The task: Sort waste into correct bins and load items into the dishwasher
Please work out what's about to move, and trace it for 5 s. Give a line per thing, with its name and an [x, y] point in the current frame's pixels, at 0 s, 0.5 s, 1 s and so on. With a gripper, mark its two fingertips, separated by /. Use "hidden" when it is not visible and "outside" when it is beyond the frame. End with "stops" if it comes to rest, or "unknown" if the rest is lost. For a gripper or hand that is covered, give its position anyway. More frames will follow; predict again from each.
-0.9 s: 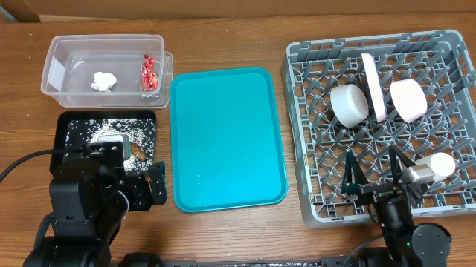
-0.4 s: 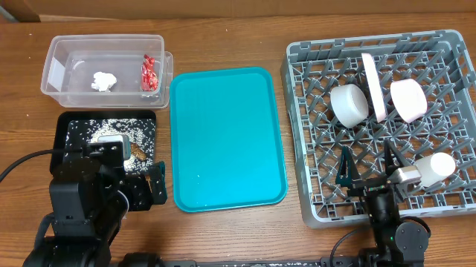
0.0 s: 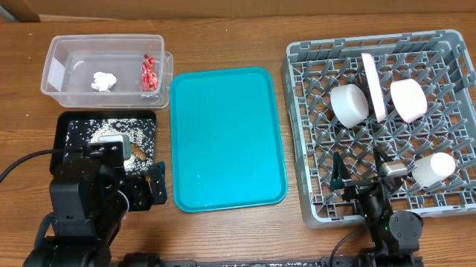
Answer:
robot's left gripper: [118, 168]/[163, 164] [118, 168]/[163, 164] [118, 168]/[163, 164] [119, 177]/[164, 174] [126, 162]/[168, 161] [126, 146]/[170, 149] [142, 154]/[181, 159] stops

